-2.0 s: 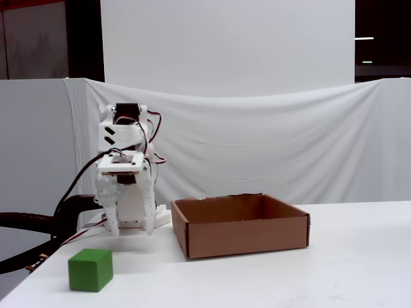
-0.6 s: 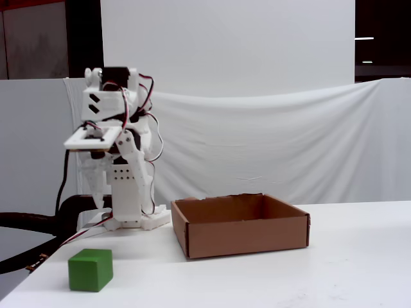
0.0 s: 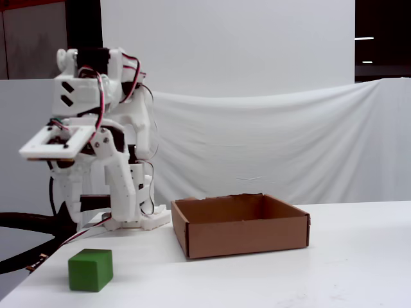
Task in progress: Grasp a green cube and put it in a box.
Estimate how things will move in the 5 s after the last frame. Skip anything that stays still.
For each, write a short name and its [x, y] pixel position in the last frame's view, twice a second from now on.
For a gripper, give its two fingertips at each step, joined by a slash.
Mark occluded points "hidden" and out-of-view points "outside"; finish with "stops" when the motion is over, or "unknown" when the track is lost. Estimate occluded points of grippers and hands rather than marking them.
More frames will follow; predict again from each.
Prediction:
green cube: [91, 270] [91, 270] [91, 270] [91, 270] [91, 270] [109, 249] [139, 214] [169, 179] [218, 196] [227, 226] [227, 226]
white robot gripper: [77, 222]/[128, 221] [67, 245]/[125, 243] [65, 257]/[121, 256] [68, 262]/[115, 262] [71, 267]/[110, 269] [90, 248]/[126, 250] [121, 214]/[157, 212] [152, 179]/[187, 175] [206, 197]/[232, 190] [215, 227]/[241, 221] [209, 223]/[244, 215]

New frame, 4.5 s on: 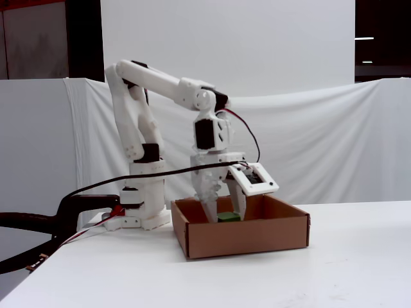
white robot gripper: [215, 227]/[241, 221] [209, 223]/[244, 215] [204, 218]/[246, 209] [182, 206]/[224, 197] [160, 193]/[202, 185] [137, 214]/[177, 209] [126, 230]/[164, 226] [119, 235]/[155, 234] [115, 235]/[148, 235] [109, 236]/[141, 235] [109, 236]/[131, 235]

